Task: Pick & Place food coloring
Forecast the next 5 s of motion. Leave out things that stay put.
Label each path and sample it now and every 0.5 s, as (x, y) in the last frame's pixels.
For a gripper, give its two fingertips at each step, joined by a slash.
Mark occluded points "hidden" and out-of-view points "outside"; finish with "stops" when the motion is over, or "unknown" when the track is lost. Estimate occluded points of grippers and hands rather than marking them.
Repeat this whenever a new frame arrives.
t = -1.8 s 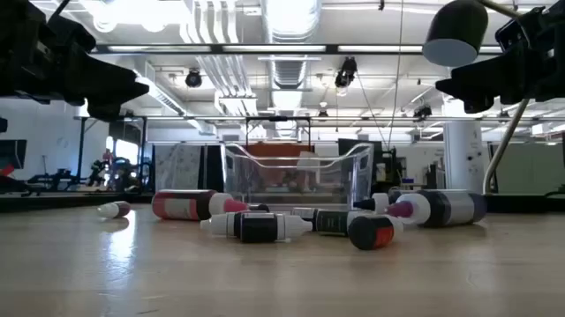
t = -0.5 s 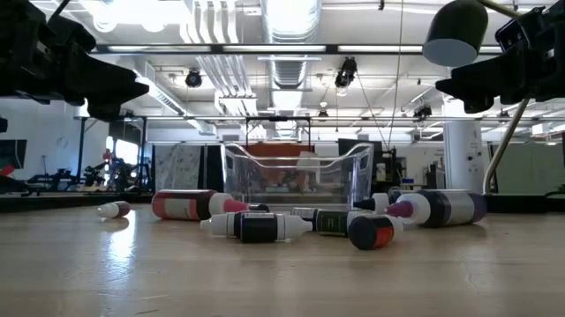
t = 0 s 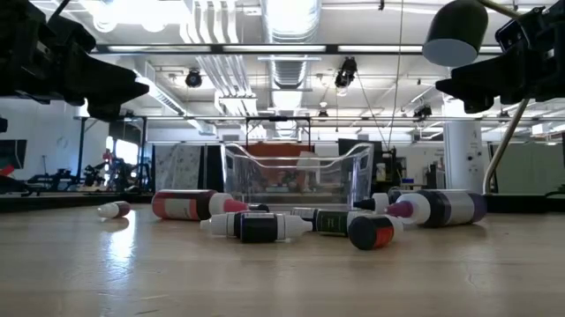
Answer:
robot's right gripper: (450, 77)/(436, 87) (450, 77)/(436, 87) (450, 77)/(436, 87) (450, 77)/(436, 87) (450, 77)/(436, 87) (450, 77)/(436, 87) (450, 77)/(436, 87) (450, 77)/(436, 87) (450, 77)/(436, 87) (443, 78)/(433, 84) (442, 38)/(433, 58)

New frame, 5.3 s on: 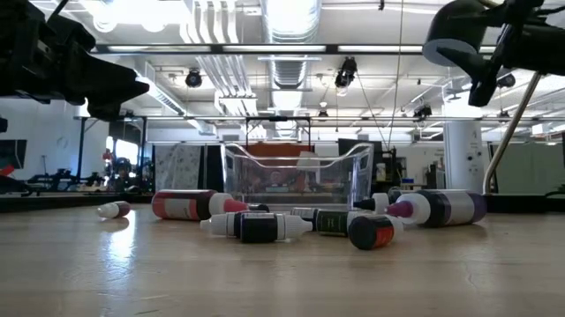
dark bottle with black nozzle: (397, 203) (397, 203) (397, 203) (397, 203) (397, 203) (397, 203) (398, 203) (401, 202) (376, 153) (331, 104) (313, 165)
robot's left gripper: (146, 99)/(138, 90) (146, 99)/(138, 90) (147, 94)/(139, 80) (149, 72)/(145, 50) (149, 71)/(145, 49) (140, 62)/(134, 39) (136, 60)/(130, 36) (136, 60)/(130, 36) (136, 61)/(130, 36) (143, 69)/(138, 45) (152, 82)/(150, 62)
robot's right gripper: (444, 23)/(435, 49) (445, 21)/(435, 48) (428, 45)/(424, 75) (431, 85)/(433, 109) (412, 139)/(409, 151) (395, 182)/(389, 183) (384, 198)/(376, 195) (395, 217)/(385, 210) (374, 190)/(373, 189) (311, 91)/(321, 96) (287, 160)/(297, 164)

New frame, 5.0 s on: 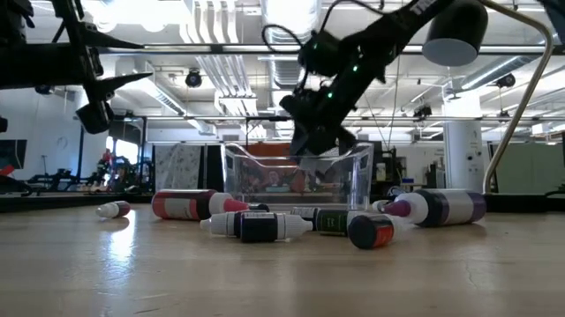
dark bottle with black nozzle: (313, 165) (282, 186) (277, 191) (272, 195) (264, 157) (232, 100) (214, 82) (212, 88) (210, 93) (210, 101) (209, 109)
robot's left gripper: (152, 82)/(150, 62) (152, 89)/(151, 69) (150, 101)/(150, 80) (148, 108)/(149, 87) (148, 108)/(149, 88) (149, 108)/(150, 88) (151, 111)/(153, 92) (164, 108)/(167, 90) (183, 106)/(185, 88) (195, 101)/(198, 84) (198, 98)/(200, 88)
robot's right gripper: (287, 160)/(297, 164) (257, 182)/(265, 185) (250, 193)/(263, 198) (256, 197)/(267, 200) (251, 162)/(257, 164) (217, 100)/(222, 106) (196, 78)/(201, 87) (197, 84)/(203, 93) stops

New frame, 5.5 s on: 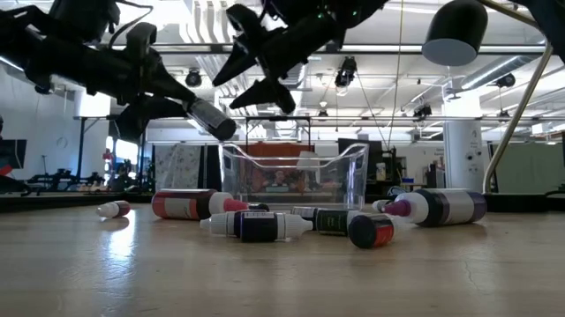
dark bottle with black nozzle: (208, 117) (227, 141) (239, 163) (257, 186) (272, 196) (271, 196) (269, 196) (268, 196) (267, 196) (267, 192) (260, 156)
robot's left gripper: (196, 107)/(198, 98) (239, 95)/(240, 95) (235, 136)/(236, 136) (232, 149)/(234, 150) (209, 118)/(212, 116) (174, 122)/(179, 117) (169, 128)/(176, 122) (175, 123)/(182, 117) stops
robot's right gripper: (215, 84)/(229, 104) (286, 62)/(300, 72) (289, 80)/(304, 87) (282, 86)/(297, 94) (272, 139)/(281, 144) (299, 189)/(300, 189) (291, 188)/(290, 188) (265, 185)/(282, 190) (259, 194)/(277, 198) (260, 204)/(278, 206) (254, 160)/(263, 162)

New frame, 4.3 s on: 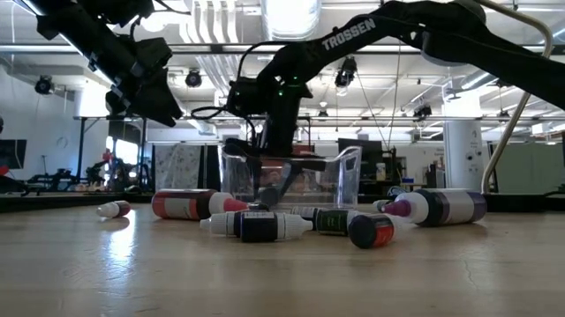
dark bottle with black nozzle: (267, 196) (267, 187) (249, 110) (244, 102) (240, 94) (235, 85) (236, 108) (238, 130) (235, 161) (237, 173) (237, 174)
robot's left gripper: (175, 123)/(182, 117) (176, 123)/(181, 118) (199, 96)/(205, 85) (207, 92)/(212, 79) (226, 87)/(229, 73) (231, 91)/(235, 77) (231, 91)/(233, 82) (237, 115)/(240, 109) (242, 137)/(244, 135) (243, 156)/(245, 155) (240, 157)/(244, 157)
robot's right gripper: (257, 201)/(275, 204) (256, 189)/(268, 190) (249, 116)/(256, 117) (243, 99)/(250, 102) (234, 91)/(242, 94) (230, 88)/(239, 92) (241, 96)/(256, 101) (291, 101)/(311, 98) (295, 84)/(314, 84) (290, 91)/(308, 91) (290, 92)/(308, 91)

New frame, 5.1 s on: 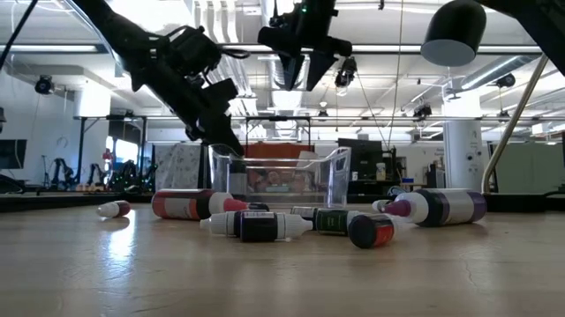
large purple food coloring bottle: (439, 208) (439, 208) (439, 208) (436, 207) (427, 205) (416, 200) (346, 168) (287, 195) stops
robot's left gripper: (239, 156)/(243, 156) (213, 123)/(216, 120) (161, 134)/(160, 127) (148, 134)/(146, 126) (149, 131)/(149, 123) (150, 132)/(151, 125) (150, 132)/(152, 126) stops
robot's right gripper: (290, 92)/(308, 91) (286, 92)/(300, 95) (398, 117)/(378, 131) (446, 166)/(409, 172) (423, 206)/(392, 200) (426, 230)/(402, 224) (303, 116)/(312, 118) (297, 106)/(300, 107) (282, 122)/(295, 132) (284, 151)/(282, 148) (285, 178)/(281, 176)

